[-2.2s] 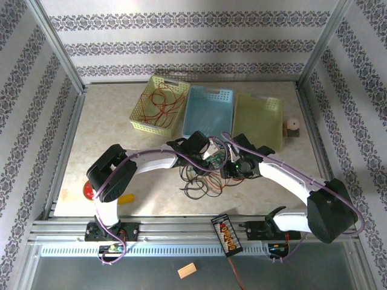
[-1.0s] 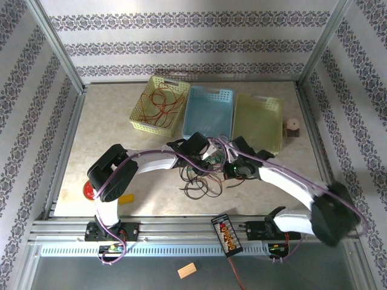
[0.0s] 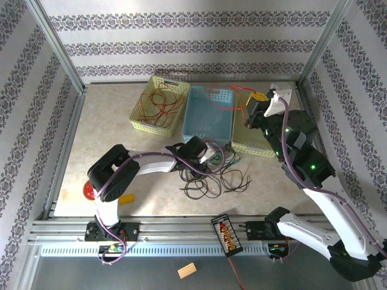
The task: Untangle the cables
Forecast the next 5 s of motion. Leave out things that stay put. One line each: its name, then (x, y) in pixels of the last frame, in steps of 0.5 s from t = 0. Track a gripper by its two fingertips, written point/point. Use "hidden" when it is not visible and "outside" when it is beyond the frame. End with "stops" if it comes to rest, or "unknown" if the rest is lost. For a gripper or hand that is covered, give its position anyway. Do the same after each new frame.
red cable: (233, 99) (195, 87) (169, 94) (161, 109) stops
green cable: (209, 163) (209, 163) (209, 163) (209, 163) (209, 163) (209, 163) (207, 163) (201, 161) (196, 157) (182, 141) (167, 124)
robot's left gripper: (198, 162)/(207, 172) (193, 148)/(206, 159) (130, 130)/(149, 126) (127, 135)/(146, 131) (188, 146)/(201, 155) (210, 152)/(217, 160) (211, 159)/(211, 159) (204, 138)/(204, 139) (204, 144)/(204, 144) (182, 130)/(183, 130) (152, 109)/(152, 109)
robot's right gripper: (251, 95)/(252, 95) (218, 67)/(219, 67) (178, 72)/(179, 72) (168, 90)/(178, 90) (211, 119)/(223, 119) (228, 142)/(239, 144) (227, 145)/(239, 146) (215, 161)/(226, 160) (209, 157)/(219, 157) (218, 154)/(219, 154) (234, 165)/(235, 165)

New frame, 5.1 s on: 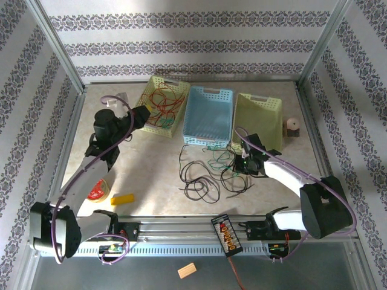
green cable: (165, 122) (173, 120) (184, 123) (189, 123) (189, 123) (190, 122) (189, 125) (191, 126) (192, 126) (205, 119) (200, 125)
green cable: (223, 163) (224, 170) stops
robot's left gripper: (150, 107)/(150, 107) (157, 97)/(157, 97) (167, 100)/(167, 100) (176, 105)/(176, 105) (174, 103)/(174, 103) (172, 101)/(173, 101) (176, 105)/(176, 105) (178, 105)/(178, 105) (179, 104)/(179, 104) (163, 98)/(163, 98) (171, 106)/(171, 106)
robot's right gripper: (236, 167)/(236, 167) (224, 163)/(234, 164) (203, 140)/(216, 137) (187, 128)/(196, 125) (209, 125)/(210, 125) (220, 128)/(228, 129) (192, 132)/(200, 131) (197, 130)/(203, 128) (194, 133)/(194, 133) (231, 124)/(231, 124) (218, 116)/(223, 119)

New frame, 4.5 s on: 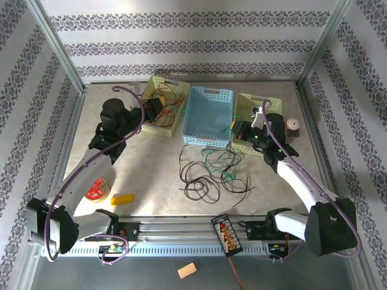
green cable: (206, 118) (200, 125) (203, 127) (206, 129) stops
green cable: (224, 172) (224, 172) (224, 172) (224, 172) (224, 172) (224, 172) (225, 166) (225, 159) (223, 153) (213, 150) (212, 143)
green cable: (223, 170) (223, 170) (223, 170) (223, 170) (223, 170) (223, 170) (224, 165) (225, 158) (225, 152) (218, 146) (216, 140)
robot's left gripper: (163, 99)/(163, 99) (173, 106)/(173, 106) (191, 101)/(192, 101) (194, 99)/(212, 99) (211, 151)/(222, 164) (209, 161)/(217, 173) (214, 154)/(221, 164) (220, 156)/(220, 156) (209, 146)/(209, 146) (210, 144)/(210, 144) (211, 143)/(211, 144)
robot's right gripper: (231, 124)/(232, 124) (217, 116)/(223, 119) (222, 114)/(231, 119) (223, 137)/(233, 140) (231, 171)/(240, 173) (234, 173)/(235, 173) (238, 160)/(238, 160) (235, 156)/(236, 156) (243, 153)/(248, 154) (227, 154)/(236, 157) (212, 149)/(219, 150)

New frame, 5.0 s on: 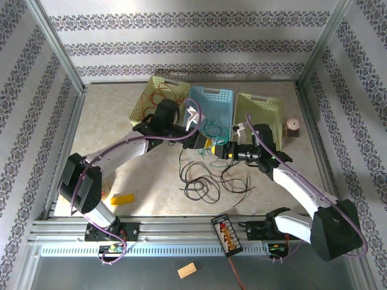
green cable: (212, 143) (212, 143) (212, 143) (212, 143) (210, 134) (207, 119) (199, 109) (174, 106) (204, 103) (209, 124) (209, 127)
green cable: (216, 140) (216, 140) (216, 140) (216, 140) (216, 134) (217, 123) (236, 126) (258, 123) (257, 124) (248, 123) (220, 125)
robot's left gripper: (211, 143)/(211, 144) (211, 145)/(211, 145) (211, 144)/(212, 144) (212, 144)/(212, 144) (214, 142)/(214, 142) (196, 118)/(197, 119) (180, 104)/(180, 104) (163, 91)/(163, 91) (200, 104)/(201, 104) (191, 99)/(207, 94) (168, 109)/(187, 103)
robot's right gripper: (212, 149)/(220, 150) (204, 151)/(210, 151) (214, 140)/(221, 140) (207, 147)/(215, 146) (208, 141)/(209, 141) (233, 135)/(234, 135) (252, 137)/(252, 137) (263, 137)/(263, 137) (262, 138)/(262, 138) (255, 136)/(255, 137) (223, 118)/(228, 120)

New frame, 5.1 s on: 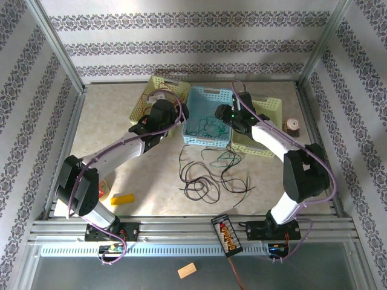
green cable: (225, 159) (225, 159) (225, 159) (225, 159) (225, 160) (226, 163) (226, 165) (224, 162) (221, 157) (223, 156) (233, 160)
thin black cable: (233, 175) (233, 175) (233, 175) (233, 175) (233, 175) (231, 176) (230, 176) (230, 174) (228, 172) (221, 164) (220, 164)
robot's left gripper: (164, 114)/(183, 108) (170, 119)/(188, 116) (174, 122)/(193, 120) (174, 122)/(193, 120) (174, 122)/(193, 120) (174, 122)/(193, 120) (186, 122)/(204, 123) (213, 148)/(221, 161) (220, 162)/(221, 163) (206, 149)/(206, 149) (202, 144)/(202, 144)
robot's right gripper: (219, 112)/(227, 117) (221, 124)/(231, 129) (221, 151)/(234, 151) (215, 160)/(227, 157) (216, 157)/(227, 153) (220, 160)/(224, 158) (228, 147)/(229, 147) (228, 141)/(229, 141) (226, 136)/(226, 136) (236, 141)/(236, 141) (255, 151)/(255, 151)

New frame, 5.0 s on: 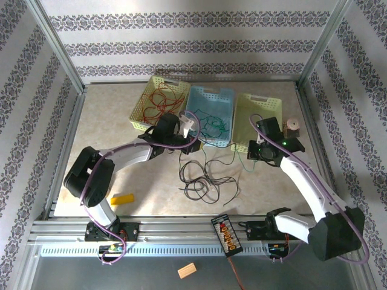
green cable: (208, 130) (208, 130) (208, 130) (208, 130) (208, 128) (206, 123) (205, 120) stops
green cable: (211, 127) (211, 127) (211, 127) (211, 127) (211, 126) (210, 121) stops
green cable: (211, 123) (211, 123) (211, 123) (211, 123) (211, 122) (210, 117) stops
green cable: (233, 160) (260, 155) (254, 137) (212, 120) (211, 121) (210, 116) stops
thin black cable: (220, 164) (218, 163) (214, 158) (211, 159) (211, 159) (210, 158) (210, 157) (210, 157) (212, 152) (227, 135) (239, 130)
blue plastic basket: (209, 117) (209, 117) (209, 117) (209, 117) (209, 116) (207, 111) stops
robot's left gripper: (202, 144)/(202, 144) (197, 147)/(197, 147) (194, 149)/(194, 149) (191, 148)/(191, 148) (191, 148)/(191, 148) (191, 147)/(191, 147) (191, 147)/(191, 147) (191, 147)/(191, 147) (189, 147)/(193, 149) (188, 150)/(196, 155) (204, 150)/(213, 158)
robot's right gripper: (254, 151)/(254, 151) (273, 145)/(273, 145) (264, 133)/(265, 133) (218, 100)/(229, 104) (207, 140)/(217, 141) (206, 140)/(215, 140) (209, 146)/(217, 146) (199, 144)/(207, 143) (206, 139)/(206, 139) (251, 98)/(251, 98) (268, 97)/(269, 97)

